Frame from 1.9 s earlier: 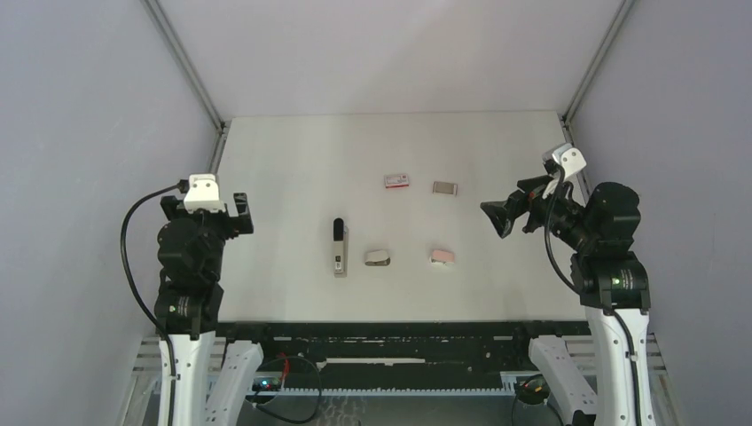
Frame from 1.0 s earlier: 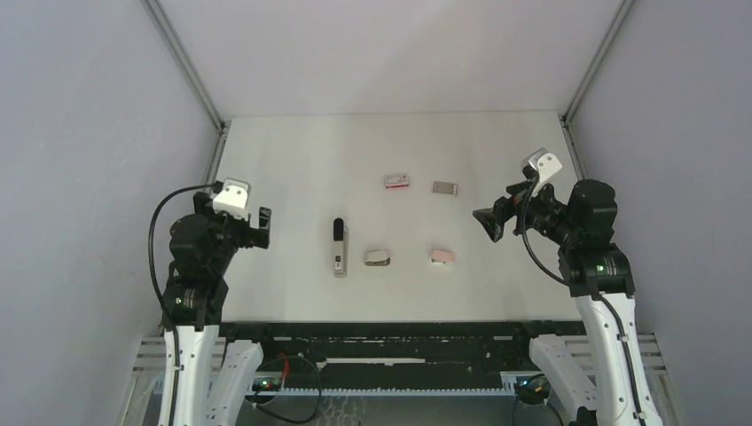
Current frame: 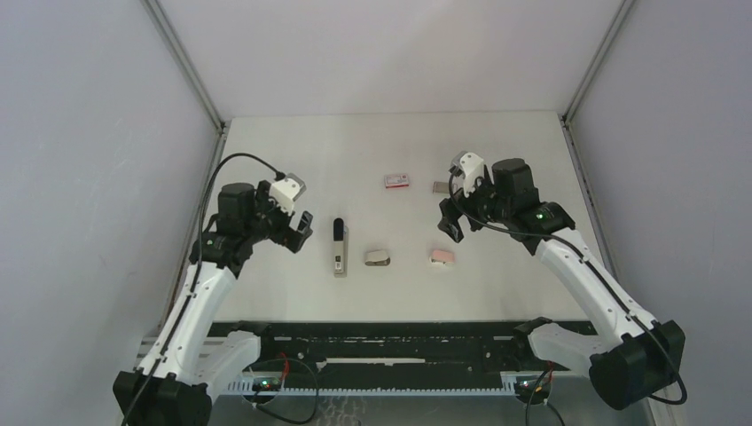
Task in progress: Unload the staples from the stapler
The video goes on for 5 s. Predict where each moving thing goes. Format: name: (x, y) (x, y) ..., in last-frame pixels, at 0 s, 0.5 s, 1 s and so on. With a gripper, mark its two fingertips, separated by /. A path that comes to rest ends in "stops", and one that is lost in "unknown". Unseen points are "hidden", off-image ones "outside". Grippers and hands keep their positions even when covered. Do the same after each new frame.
robot's left gripper: (284, 210)/(311, 231) (296, 216)/(324, 227) (311, 214)/(340, 225) (324, 221)/(350, 232) (331, 225)/(351, 234) (340, 231)/(349, 236) (341, 224)/(348, 229) (345, 223)/(349, 230) (345, 219)/(351, 236) (325, 199)/(339, 229) (319, 216)/(333, 245)
robot's right gripper: (439, 226)/(463, 202) (442, 224)/(468, 201) (445, 225)/(471, 202) (446, 225)/(472, 201) (447, 225)/(472, 201) (447, 225)/(472, 201) (445, 227)/(469, 203) (439, 241)/(458, 214) (439, 258)/(452, 231) (436, 267)/(444, 241) (438, 266)/(442, 251)

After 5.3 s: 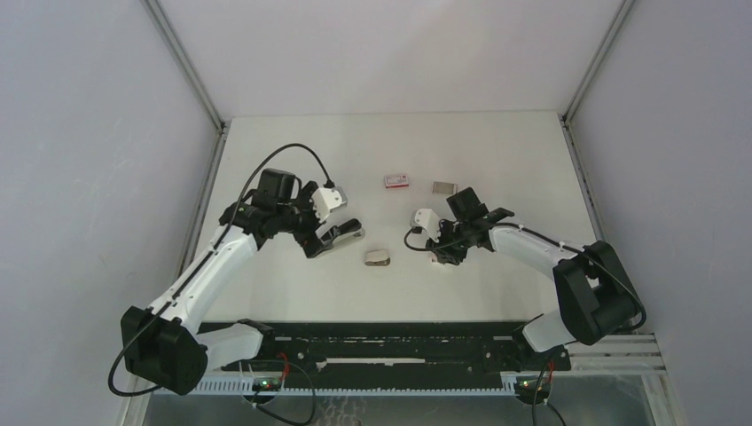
small white stapler: (377, 258) (377, 258) (377, 258) (377, 258) (377, 258) (377, 258) (377, 257) (377, 248) (375, 204) (343, 185) (330, 199)
small pink stapler: (442, 257) (444, 248) (455, 214) stops
robot's left gripper: (319, 216)/(333, 246) (320, 216)/(334, 245) (337, 215)/(346, 246) (363, 230)/(366, 261) (370, 232)/(373, 262) (375, 231)/(379, 261) (379, 239)/(381, 263) (379, 245)/(380, 252) (381, 197)/(383, 205) (337, 170)/(340, 177) (331, 190)/(333, 198)
robot's right gripper: (439, 260)/(440, 253) (443, 247)/(444, 241) (450, 215)/(452, 210) (453, 220)/(453, 214) (454, 222)/(456, 212) (460, 220)/(465, 196) (478, 199)/(493, 171) (480, 204)/(501, 174) (472, 216)/(494, 188) (472, 219)/(494, 191) (471, 221)/(492, 194)

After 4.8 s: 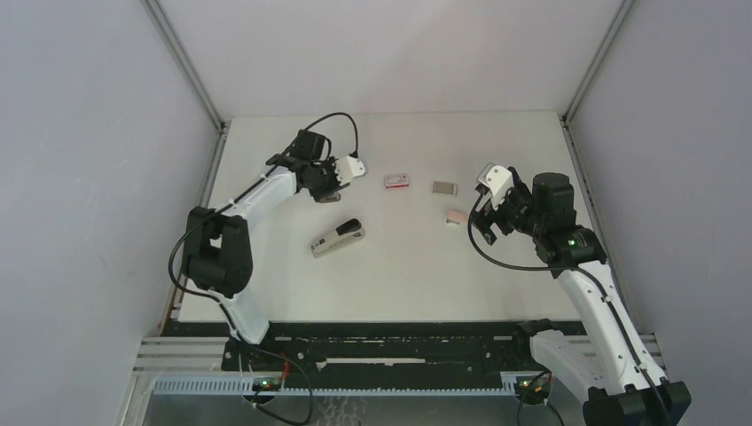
large black and beige stapler: (337, 239) (337, 239) (337, 239) (337, 239) (337, 239) (337, 239) (336, 238) (351, 238) (368, 239) (376, 239) (382, 242)
robot's left gripper: (329, 187)/(332, 194) (331, 197)/(334, 205) (328, 191)/(334, 211) (333, 178)/(345, 206) (351, 206)/(362, 232) (349, 220)/(359, 241) (351, 225)/(354, 231) (364, 226)/(367, 235) (379, 222)/(383, 231) (384, 222)/(387, 231) (390, 228)/(393, 237)
robot's right gripper: (471, 220)/(493, 193) (471, 221)/(492, 194) (471, 221)/(492, 194) (469, 223)/(490, 195) (465, 229)/(485, 200) (464, 229)/(484, 201) (464, 230)/(483, 201) (447, 236)/(463, 206) (429, 215)/(443, 206) (413, 224)/(421, 226) (405, 233)/(411, 237)

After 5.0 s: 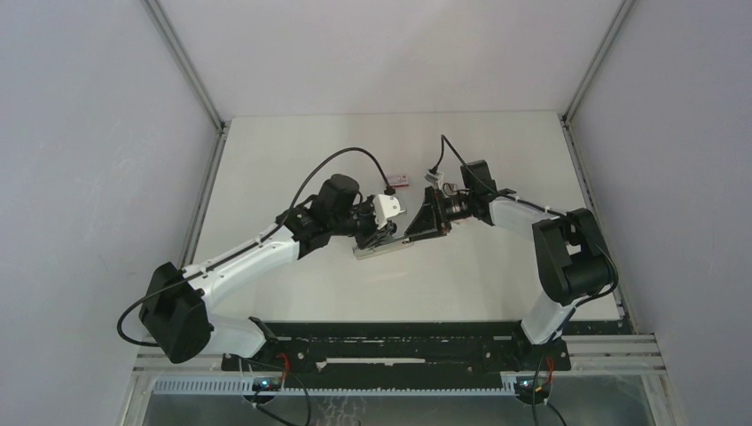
robot's left gripper: (390, 228)/(393, 237) (391, 230)/(394, 239) (392, 230)/(395, 240) (392, 231)/(394, 241) (386, 227)/(389, 237) (353, 234)/(356, 243) (331, 246)/(335, 255) (320, 245)/(325, 260) (314, 240)/(324, 266) stops
robot's right gripper: (405, 233)/(411, 237) (402, 235)/(408, 241) (398, 239)/(402, 244) (394, 243)/(396, 246) (398, 240)/(399, 242) (410, 234)/(411, 235) (411, 234)/(412, 235) (410, 233)/(412, 234) (410, 229)/(411, 230) stops

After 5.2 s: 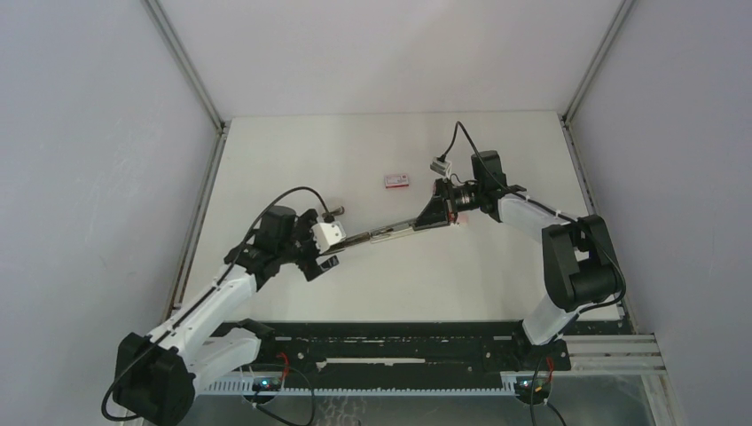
large black and beige stapler: (380, 234) (380, 235) (381, 236) (381, 239) (381, 244) (381, 244) (383, 242) (385, 240) (373, 243) (366, 247) (371, 254)
robot's left gripper: (316, 233)/(330, 264) (347, 218)/(353, 250) (372, 218)/(370, 239) (381, 238)/(375, 255) (385, 236)/(383, 252) (384, 249)/(382, 261) (383, 255)/(382, 260) (387, 248)/(387, 254) (374, 251)/(375, 257) (369, 253)/(371, 261) (370, 254)/(372, 264)
robot's right gripper: (412, 225)/(413, 226) (414, 227)/(415, 227) (414, 230)/(414, 230) (414, 231)/(415, 231) (415, 231)/(415, 230) (415, 230)/(415, 230) (415, 232)/(416, 231) (422, 228)/(423, 223) (432, 226)/(439, 219) (444, 219)/(453, 209) (460, 209)/(470, 198)

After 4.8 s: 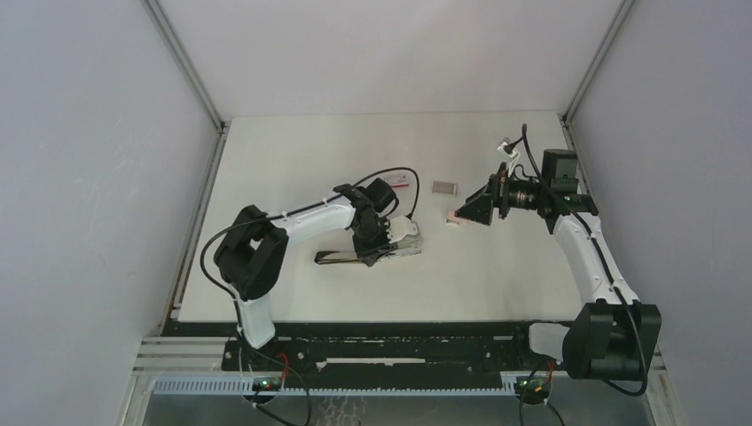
large black and beige stapler: (369, 252) (375, 258) (378, 261) (378, 266) (376, 273) (373, 260) (375, 258) (374, 266) stops
robot's left gripper: (370, 256)/(372, 265) (376, 256)/(377, 267) (380, 255)/(381, 265) (381, 252)/(382, 263) (381, 252)/(382, 262) (374, 254)/(376, 264) (376, 259)/(378, 268) (378, 273)/(378, 279) stops
robot's right gripper: (456, 211)/(466, 200) (463, 207)/(472, 197) (467, 205)/(476, 196) (469, 205)/(477, 195) (470, 205)/(478, 195) (470, 205)/(478, 195) (468, 214)/(474, 199) (438, 255)/(438, 219) (415, 269)/(406, 238) (399, 274)/(391, 256) (392, 274)/(384, 254)

